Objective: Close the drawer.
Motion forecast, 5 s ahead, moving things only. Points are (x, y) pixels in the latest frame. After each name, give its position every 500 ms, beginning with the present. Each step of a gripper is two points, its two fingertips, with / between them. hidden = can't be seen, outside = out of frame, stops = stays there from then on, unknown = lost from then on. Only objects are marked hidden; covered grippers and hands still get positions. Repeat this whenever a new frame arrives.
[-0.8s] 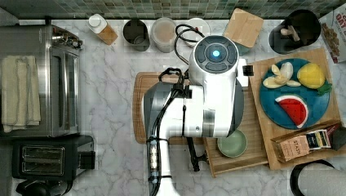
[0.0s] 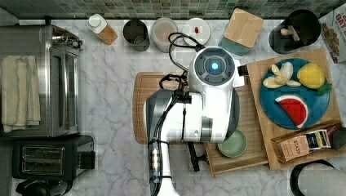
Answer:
wooden drawer with black handle: (232, 123) (232, 123) (232, 123) (232, 123) (232, 123) (232, 123) (232, 123) (234, 122) (236, 122) (247, 119) (265, 115)
small green bowl: (232, 142) (232, 142) (232, 142) (232, 142) (232, 142) (232, 142) (232, 142) (234, 142) (236, 141) (247, 139) (266, 134)
gripper: (202, 91)/(198, 88) (194, 106)/(190, 104) (165, 120)/(160, 120) (151, 127)/(146, 128) (170, 125)/(165, 126) (172, 136)/(168, 138) (171, 139)/(167, 141) (178, 139)/(174, 140) (185, 140)/(181, 142) (196, 137)/(193, 139) (216, 130)/(212, 131)

